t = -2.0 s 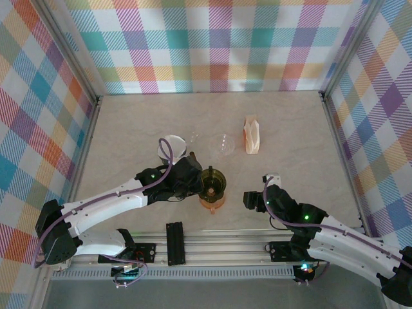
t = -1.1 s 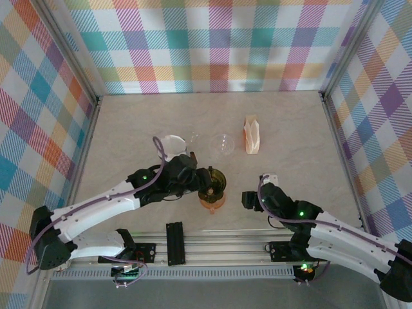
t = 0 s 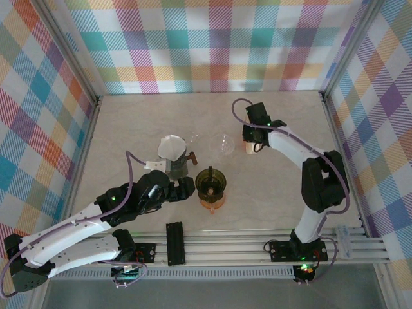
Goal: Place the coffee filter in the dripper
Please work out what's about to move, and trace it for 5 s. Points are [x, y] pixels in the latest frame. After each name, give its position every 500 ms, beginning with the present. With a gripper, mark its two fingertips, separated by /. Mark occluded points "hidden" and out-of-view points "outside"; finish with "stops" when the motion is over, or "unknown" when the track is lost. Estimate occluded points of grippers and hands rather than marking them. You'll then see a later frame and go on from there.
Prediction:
white paper coffee filter: [254, 135] [254, 135] [254, 135] [254, 135] [254, 135] [255, 134] [256, 133] [258, 131] [267, 135] [239, 166] [221, 177]
robot's right gripper: [248, 134]/[255, 134] [247, 129]/[253, 129] [248, 131]/[254, 131] [253, 124]/[259, 125] [252, 119]/[257, 121] [252, 125]/[255, 126] [254, 123]/[255, 123] [259, 119]/[260, 120] [272, 124]/[272, 124] [243, 161]/[244, 161] [219, 174]/[220, 174]

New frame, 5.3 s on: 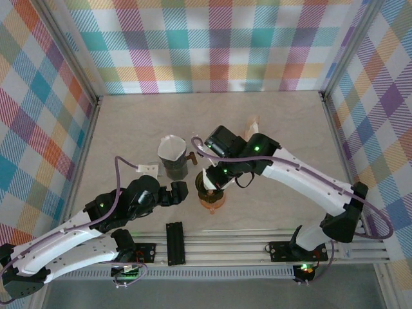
robot's left gripper: [163, 186]/[185, 185] [163, 187]/[185, 187] [163, 188]/[185, 188] [170, 187]/[190, 186] [186, 180]/[198, 180] stops
robot's right gripper: [211, 178]/[212, 177] [205, 183]/[206, 182] [203, 187]/[206, 184] [207, 185]/[220, 175] [218, 182]/[235, 174] [218, 183]/[235, 176] [211, 175]/[230, 167] [211, 181]/[230, 172] [212, 186]/[231, 176] stops

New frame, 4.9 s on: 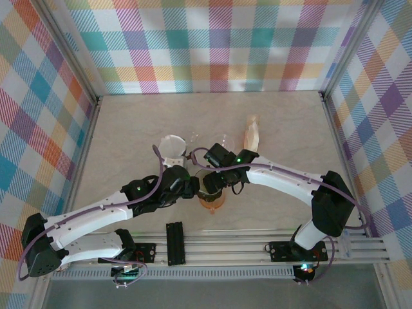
robot's left gripper: [186, 182]/[196, 182] [186, 182]/[196, 182] [187, 182]/[197, 182] [188, 182]/[198, 182] [185, 181]/[198, 180] [174, 180]/[188, 179] [158, 190]/[176, 187] [157, 191]/[175, 188] [152, 192]/[172, 187] stops
robot's right gripper: [211, 185]/[230, 176] [211, 185]/[230, 176] [211, 185]/[230, 176] [215, 173]/[236, 165] [230, 176]/[252, 169] [239, 191]/[260, 185] [238, 169]/[256, 169] [204, 133]/[219, 129] [192, 133]/[203, 128] [191, 137]/[197, 134] [192, 135]/[195, 134]

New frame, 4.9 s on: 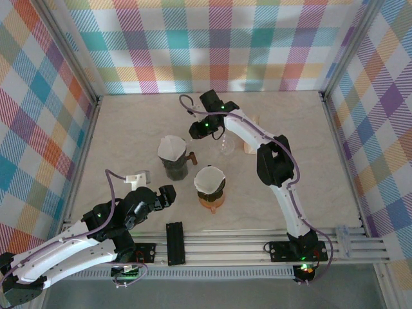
glass carafe with wooden handle: [187, 140] [187, 139] [191, 133] [207, 116] [238, 136] [252, 166] [259, 182] stops
robot's right gripper: [192, 135]/[195, 134] [195, 131]/[197, 131] [202, 123]/[203, 123] [219, 109]/[220, 109] [255, 131]/[256, 131] [272, 178]/[273, 178] [269, 180]/[273, 181] [257, 177]/[274, 178] [231, 212]/[246, 205] [216, 216]/[230, 208] [212, 212]/[225, 202]

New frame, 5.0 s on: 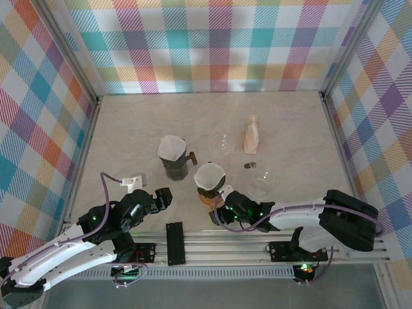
white paper coffee filter: [210, 176] [205, 165] [201, 162] [196, 159] stops
glass carafe with wooden handle: [259, 183] [259, 183] [259, 183] [259, 183] [259, 183] [259, 183] [258, 183] [242, 195] [227, 208] stops
green dripper on orange carafe: [210, 186] [205, 176] [201, 174] [197, 171] stops
robot's right gripper: [212, 212]/[225, 202] [206, 201]/[219, 192] [198, 193]/[209, 184] [199, 193]/[211, 184] [211, 186]/[226, 180] [253, 161]/[274, 165] [252, 167]/[269, 170] [234, 181]/[248, 181] [213, 199]/[229, 194] [233, 167]/[251, 168] [227, 145]/[241, 147]

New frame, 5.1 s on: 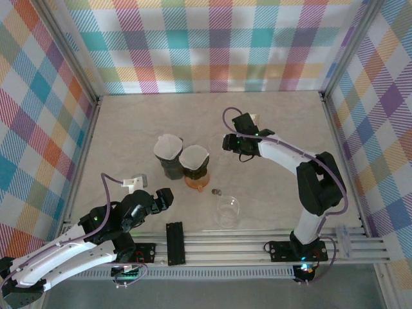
clear glass dripper: [221, 147] [226, 147] [238, 149] [245, 165] [234, 196] [229, 200] stops
robot's right gripper: [227, 145]/[238, 147] [231, 146]/[232, 146] [250, 149]/[251, 149] [259, 163]/[259, 163] [248, 192]/[248, 192] [241, 196]/[241, 196] [232, 195]/[247, 194] [234, 159]/[252, 158] [246, 140]/[256, 141] [245, 133]/[251, 134] [249, 130]/[249, 130]

